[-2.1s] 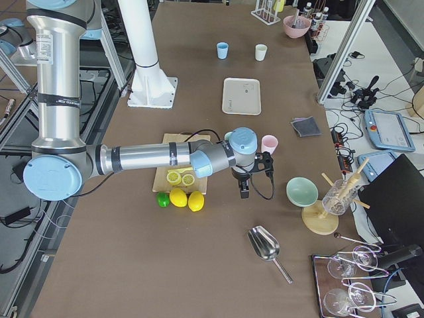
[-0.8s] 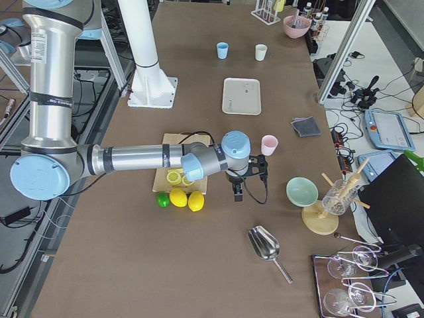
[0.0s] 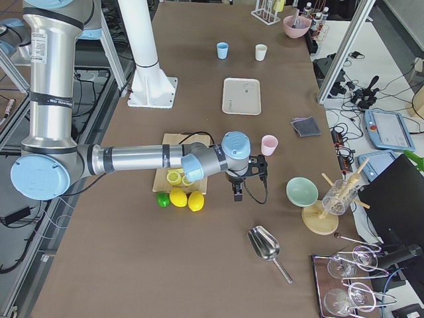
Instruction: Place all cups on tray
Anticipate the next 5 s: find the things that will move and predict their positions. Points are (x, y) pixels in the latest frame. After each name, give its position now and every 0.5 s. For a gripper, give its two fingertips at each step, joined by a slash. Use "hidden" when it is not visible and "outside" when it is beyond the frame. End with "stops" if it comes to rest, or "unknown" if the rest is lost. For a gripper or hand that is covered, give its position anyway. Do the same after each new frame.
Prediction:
green cup: hidden hidden hidden hidden (231, 142) hidden hidden hidden hidden hidden (227, 96)
robot's left gripper: outside/(230, 4) outside/(230, 5) (232, 0)/(230, 5) (232, 0)/(230, 5) (232, 0)/(230, 5) (232, 0)/(230, 5) (232, 0)/(230, 5) (233, 0)/(231, 5) (234, 0)/(232, 5) (237, 5)/(236, 10) (237, 16)/(237, 20)
robot's right gripper: (235, 176)/(237, 196) (235, 176)/(237, 197) (234, 171)/(238, 191) (231, 154)/(235, 173) (233, 135)/(236, 152) (231, 137)/(233, 152) (231, 143)/(233, 153) (233, 143)/(233, 144) (237, 114)/(237, 114) (227, 98)/(227, 98) (228, 98)/(228, 99)

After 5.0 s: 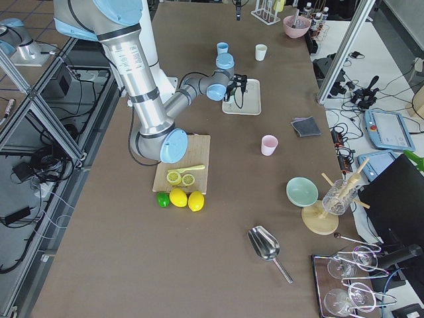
blue cup: (223, 50) (223, 50) (224, 51) (227, 54) (230, 56) (234, 62) (239, 75) (239, 81) stops
pink cup: (269, 145) (269, 145) (269, 145) (269, 145) (269, 145) (269, 145) (269, 145) (269, 145) (269, 142) (267, 128) (264, 108)
robot's left gripper: (237, 16)/(237, 20) (231, 27)/(231, 31) (225, 37)/(224, 42) (222, 44)/(221, 48) (224, 49)/(224, 49) (234, 58)/(234, 58) (238, 71)/(239, 71) (239, 75)/(239, 77) (244, 59)/(245, 65) (260, 35)/(259, 41) (268, 30)/(267, 37)
robot's right gripper: (228, 98)/(228, 99) (231, 96)/(230, 100) (238, 91)/(236, 105) (241, 93)/(239, 107) (246, 98)/(244, 113) (259, 114)/(259, 130) (270, 131)/(271, 147) (271, 140)/(271, 155) (266, 145)/(266, 155) (270, 133)/(269, 133) (261, 108)/(261, 108)

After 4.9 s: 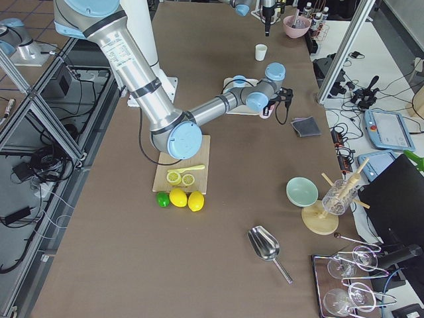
pink cup: (266, 109) (260, 105) (255, 102) (250, 99) hidden hidden hidden (250, 99) stops
cream cup: (260, 52) (262, 53) (263, 53) (263, 56) (258, 70) (254, 80) (254, 82) stops
robot's left gripper: (267, 29)/(266, 36) (265, 37)/(264, 43) (261, 45)/(260, 49) (264, 50)/(264, 51) (260, 66)/(260, 66) (254, 74)/(254, 76) (258, 50)/(258, 56) (258, 28)/(255, 35) (253, 11)/(249, 17) (247, 4)/(243, 10) (243, 3)/(240, 9)
robot's right gripper: (264, 113)/(264, 113) (252, 103)/(252, 104) (250, 96)/(250, 101) (257, 94)/(255, 108) (258, 102)/(257, 117) (260, 111)/(260, 126) (264, 121)/(265, 137) (265, 139)/(267, 156) (260, 164)/(264, 183) (258, 176)/(262, 196) (257, 178)/(261, 198)

